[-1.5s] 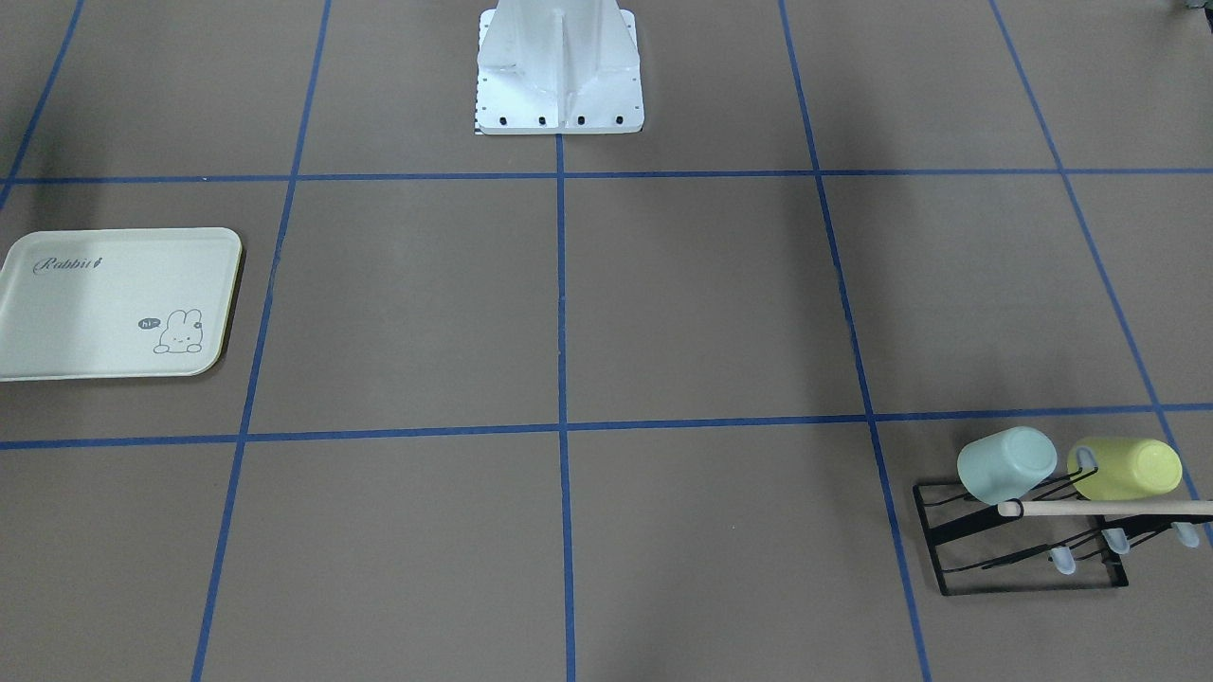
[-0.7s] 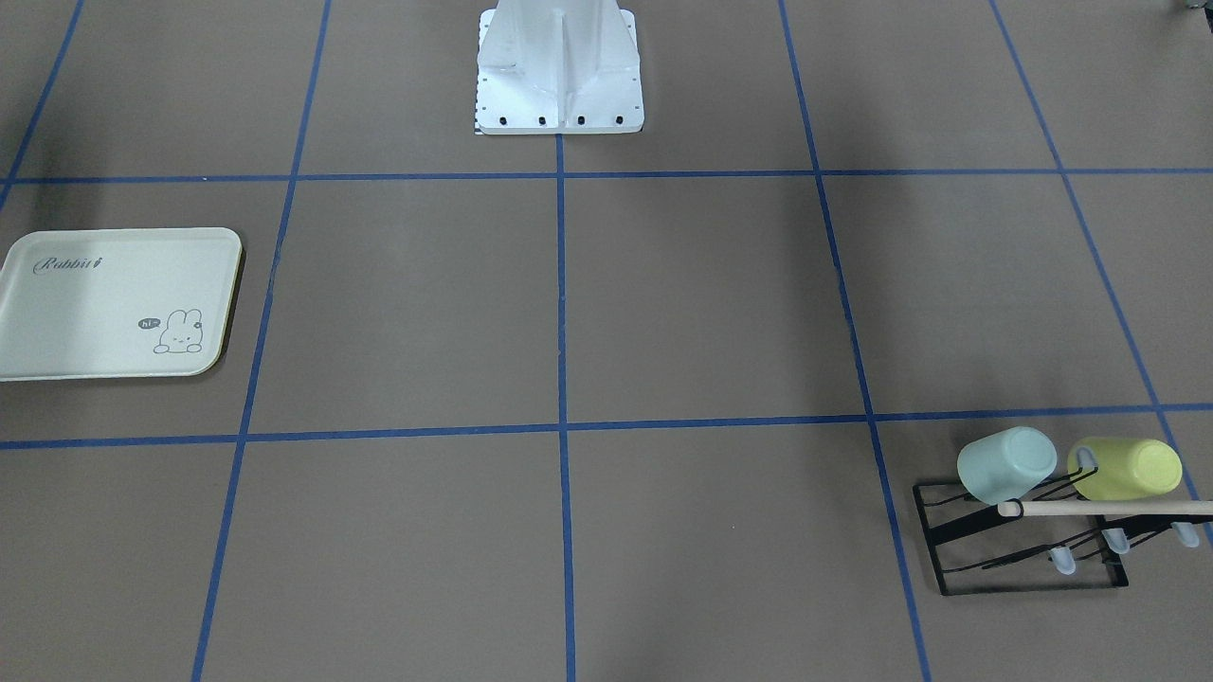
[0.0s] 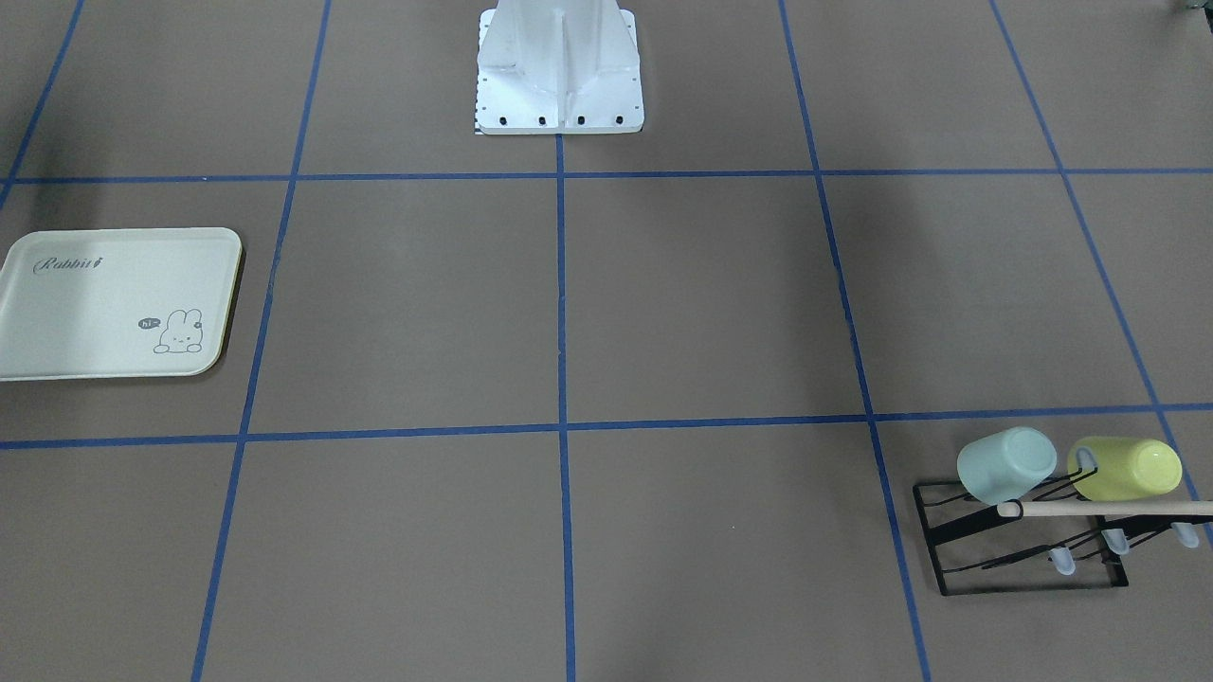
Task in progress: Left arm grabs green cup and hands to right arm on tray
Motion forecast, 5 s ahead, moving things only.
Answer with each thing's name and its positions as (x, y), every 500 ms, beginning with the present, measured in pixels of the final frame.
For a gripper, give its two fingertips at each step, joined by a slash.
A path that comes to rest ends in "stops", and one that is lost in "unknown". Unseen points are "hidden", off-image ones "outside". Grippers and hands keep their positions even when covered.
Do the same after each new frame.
robot's left gripper: outside outside/(1200, 322) (1176, 373)/(1097, 353) (1056, 398)/(980, 382) (1058, 422)/(978, 411) (1067, 438)/(986, 428) (1066, 446)/(985, 437) (1064, 453)/(983, 444) (1049, 453)/(972, 444) (1040, 453)/(975, 446) (1039, 453)/(977, 446)

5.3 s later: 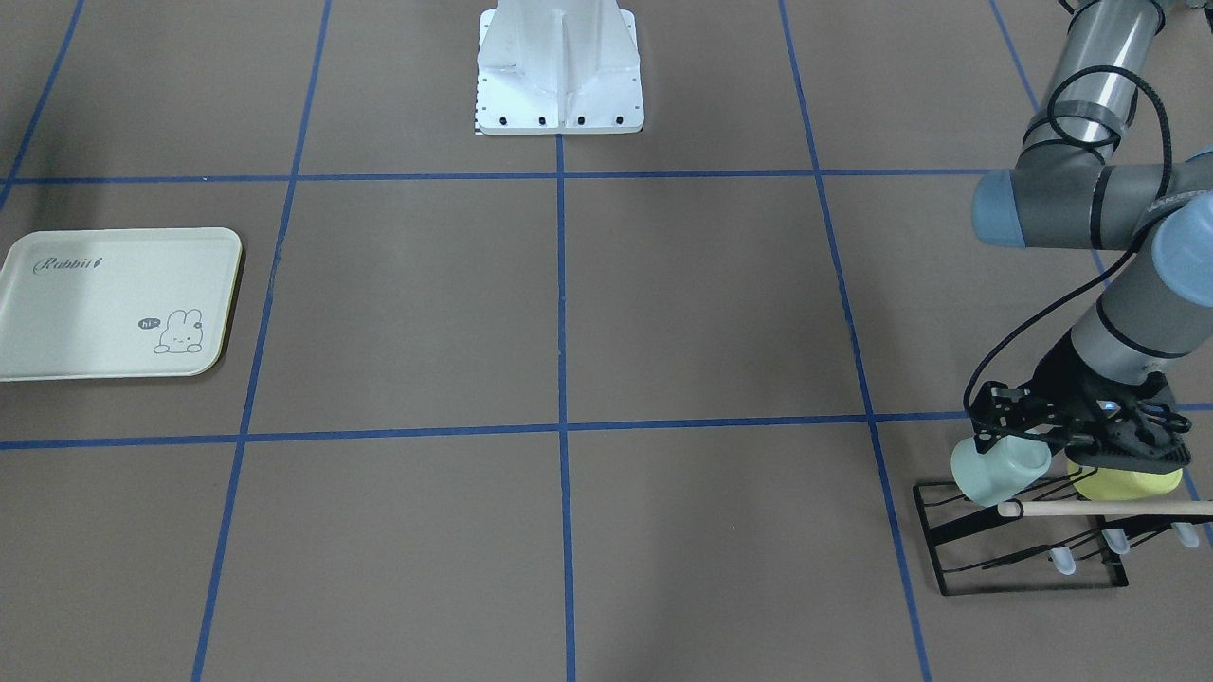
pale green cup: (1001, 466) (1021, 459) (1033, 450) (997, 430) (943, 408) (850, 381) (747, 308) (657, 220) (604, 138) (586, 108) (569, 75)
robot's left gripper: (1036, 453)/(980, 446) (1045, 447)/(986, 438) (1085, 432)/(1021, 423) (1072, 405)/(1009, 399) (976, 391)/(921, 387) (887, 366)/(842, 360) (777, 302)/(742, 285) (686, 220)/(656, 190) (629, 133)/(602, 96) (614, 113)/(588, 76) (600, 82)/(577, 41)
robot's right gripper: outside outside outside outside outside outside (43, 230)/outside (87, 215)/(45, 261) (252, 159)/(219, 227) (412, 42)/(404, 135) outside/(450, 83)

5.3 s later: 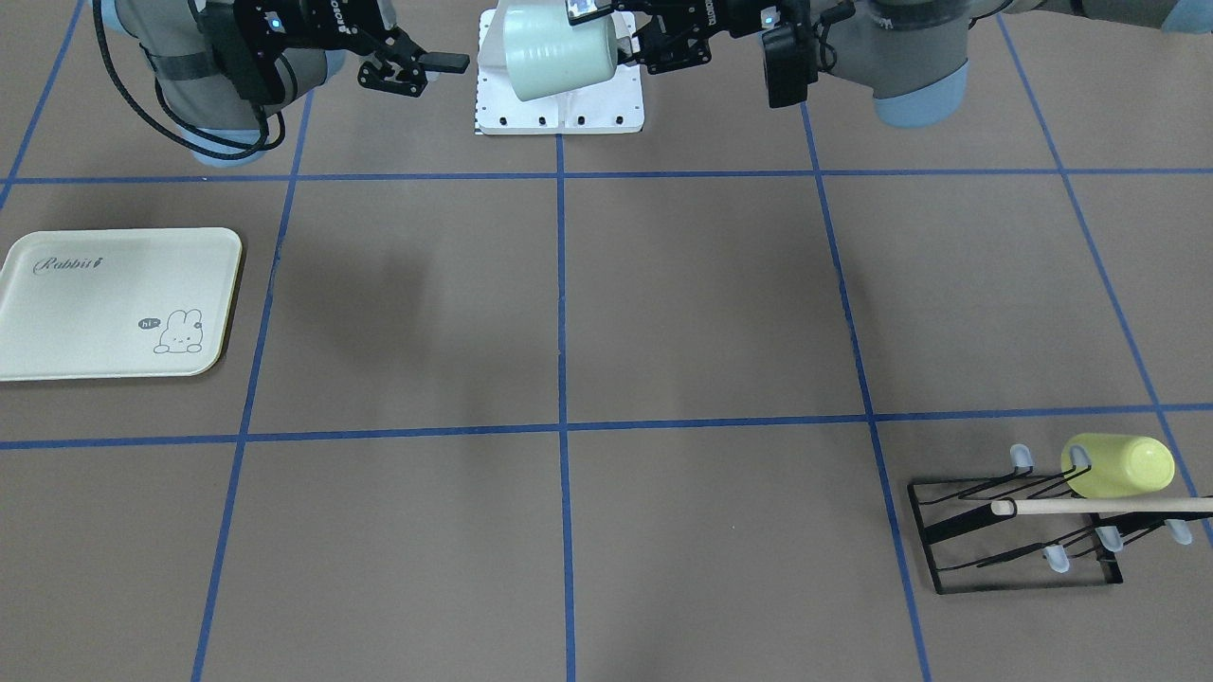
pale green cup: (559, 51) (548, 41) (537, 31) (531, 25) (531, 25) (531, 25) (527, 33) (519, 50) (477, 136) (418, 239) (315, 261)
robot's left gripper: (589, 60)/(567, 18) (580, 45)/outside (565, 33)/outside (561, 32)/outside (562, 33)/outside (562, 33)/outside (565, 31)/outside (588, 56)/outside (644, 131)/(611, 80) (739, 215)/(693, 180) (858, 286)/(799, 261)
robot's right gripper: outside/(466, 60) outside/(473, 45) outside/(480, 38) outside/(488, 36) outside/(498, 28) outside/(507, 9) outside (497, 13)/(498, 18) (501, 105)/(500, 108) (440, 217)/(438, 218) (318, 257)/(315, 257)

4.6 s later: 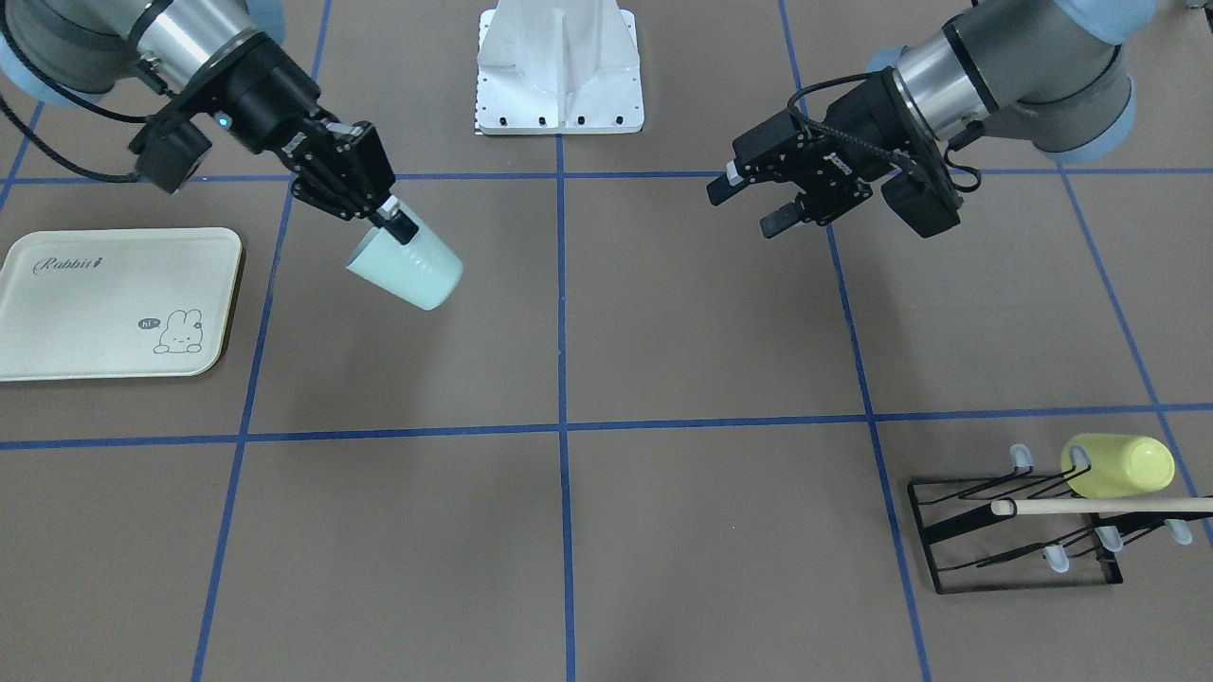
pale green cup: (406, 260) (292, 261) (179, 263) (106, 273) (92, 279) (98, 282) stops
robot's left gripper: (760, 231)/(711, 199) (888, 297)/(826, 273) (1076, 324)/(1002, 299) outside/(1165, 286) outside outside outside outside outside outside outside
robot's right gripper: (414, 235)/(412, 236) (299, 254)/(296, 254) (209, 248)/(206, 248) (125, 263)/(121, 263) (126, 282)/(122, 282) (150, 284)/(110, 283) (157, 270)/(79, 269) (50, 262)/outside outside outside outside

